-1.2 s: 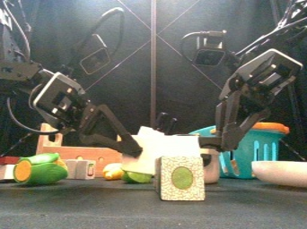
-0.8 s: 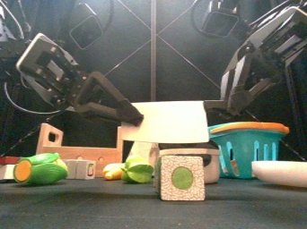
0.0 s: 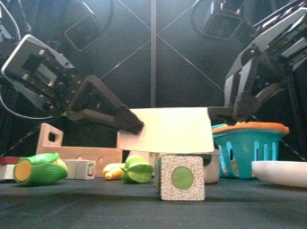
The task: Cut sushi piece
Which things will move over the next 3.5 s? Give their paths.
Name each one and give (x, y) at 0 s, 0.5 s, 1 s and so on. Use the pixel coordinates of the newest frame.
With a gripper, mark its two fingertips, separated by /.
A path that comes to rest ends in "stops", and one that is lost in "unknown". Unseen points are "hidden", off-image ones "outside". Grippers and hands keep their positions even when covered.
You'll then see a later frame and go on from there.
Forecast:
toy cleaver with black handle: (172, 129) (173, 133) (173, 132) (172, 134) (172, 142) (171, 158) (173, 166) (174, 166)
robot's left gripper: (149, 117)/(146, 113) (149, 122)/(147, 119) (149, 121)/(147, 117) (149, 121)/(147, 118) (149, 126)/(147, 123) (147, 155)/(146, 155) (149, 158)/(147, 158) (150, 153)/(148, 151)
robot's right gripper: (226, 107)/(218, 112) (226, 112)/(218, 116) (224, 107)/(217, 112) (224, 110)/(217, 114) (228, 126)/(220, 130) (228, 147)/(221, 150) (236, 151)/(227, 154) (237, 149)/(228, 152)

